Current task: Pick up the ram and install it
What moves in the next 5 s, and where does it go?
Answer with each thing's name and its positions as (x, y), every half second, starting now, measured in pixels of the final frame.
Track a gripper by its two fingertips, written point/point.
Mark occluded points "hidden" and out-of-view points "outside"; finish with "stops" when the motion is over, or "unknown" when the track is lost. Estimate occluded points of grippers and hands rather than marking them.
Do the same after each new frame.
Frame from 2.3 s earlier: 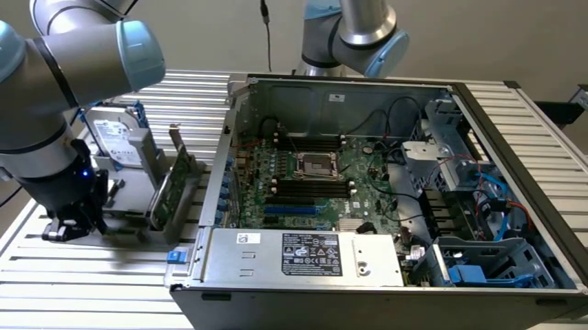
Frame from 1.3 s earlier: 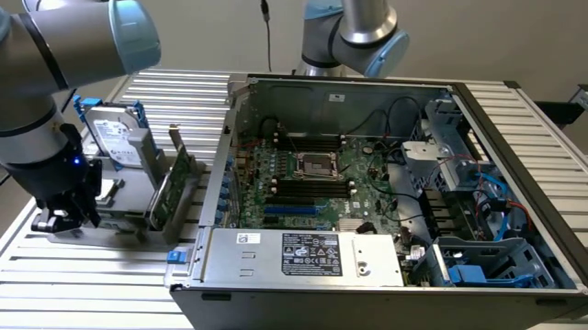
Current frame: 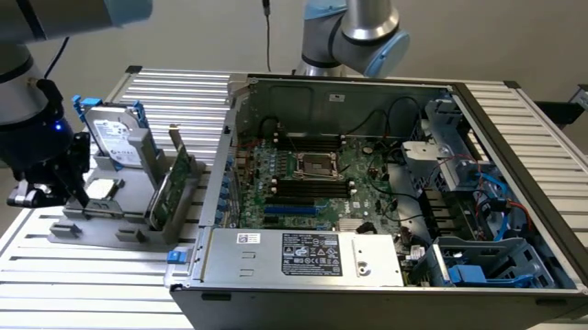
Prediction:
green RAM stick: (77, 204) (78, 191) (80, 180) (84, 170) (91, 160) (99, 151) (113, 143) (127, 135) (141, 127) (158, 123) (176, 119)
gripper: (80, 202)/(78, 204) (81, 191)/(79, 194) (84, 180)/(83, 182) (87, 170)/(86, 172) (93, 159)/(92, 162) (106, 150)/(105, 153) (120, 142)/(119, 144) (136, 134)/(134, 136) (152, 126)/(151, 128) (169, 120)/(168, 122) (188, 117)/(187, 119)

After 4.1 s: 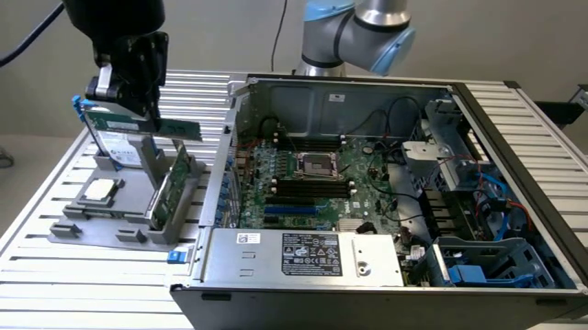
green RAM stick: (143, 126) (162, 122) (180, 118) (199, 116) (220, 114) (240, 113) (260, 111) (276, 111) (292, 110) (305, 110) (307, 108)
gripper: (155, 125)/(154, 127) (173, 119)/(172, 121) (192, 116)/(191, 119) (211, 115)/(210, 117) (231, 113)/(230, 115) (250, 111)/(250, 113) (269, 111)/(269, 112) (289, 110)/(289, 112) (306, 110)/(306, 112) (311, 109)/(311, 111) (313, 108)/(313, 110)

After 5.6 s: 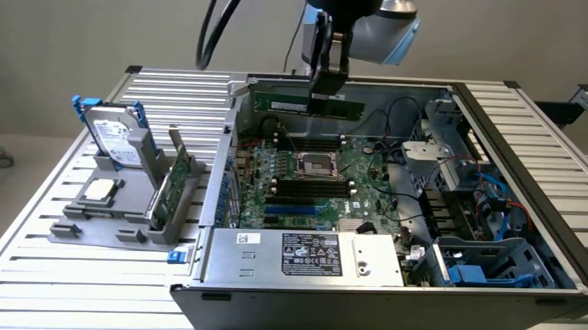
green RAM stick: (310, 106) (314, 104) (320, 104) (324, 105) (326, 109) (327, 112) (328, 113) (328, 115) stops
gripper: (316, 106)/(316, 108) (320, 104)/(321, 106) (328, 103)/(328, 105) (330, 105)/(331, 107) (332, 108)/(332, 110) (333, 111)/(333, 113) (333, 113)/(333, 115) (332, 114)/(332, 116) (331, 115)/(332, 116) stops

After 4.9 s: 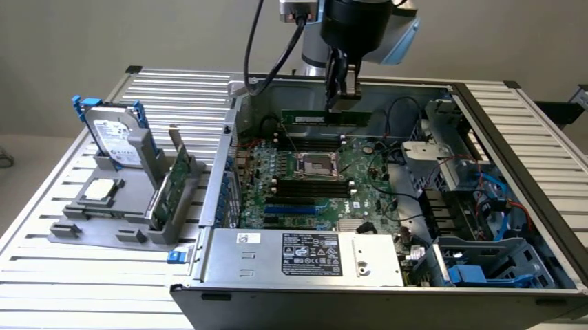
green RAM stick: (326, 118) (325, 121) (325, 125) (324, 128) (323, 129) (323, 129) (323, 129) (323, 132) (322, 136) (322, 141) (321, 146)
gripper: (330, 118)/(330, 120) (329, 121)/(329, 123) (328, 124)/(328, 126) (327, 128)/(328, 129) (327, 128)/(327, 130) (327, 128)/(327, 130) (327, 128)/(327, 130) (327, 130)/(327, 132) (326, 136)/(327, 137) (326, 142)/(326, 144) (325, 147)/(326, 149)

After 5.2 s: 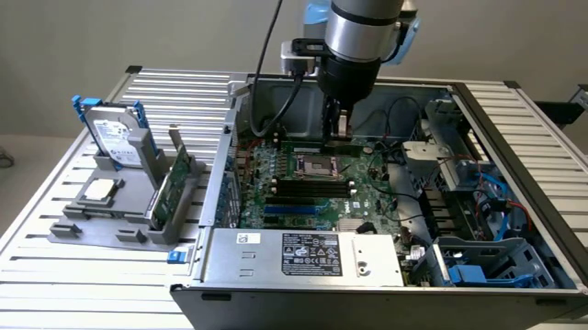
green RAM stick: (321, 148) (320, 153) (320, 158) (319, 161) (318, 165) (317, 169) (316, 172) (315, 175) stops
gripper: (325, 149)/(325, 150) (325, 153)/(325, 155) (324, 157)/(324, 159) (323, 161)/(323, 162) (322, 164)/(323, 166) (321, 168)/(321, 169) (320, 171)/(320, 173) (318, 174)/(318, 176) stops

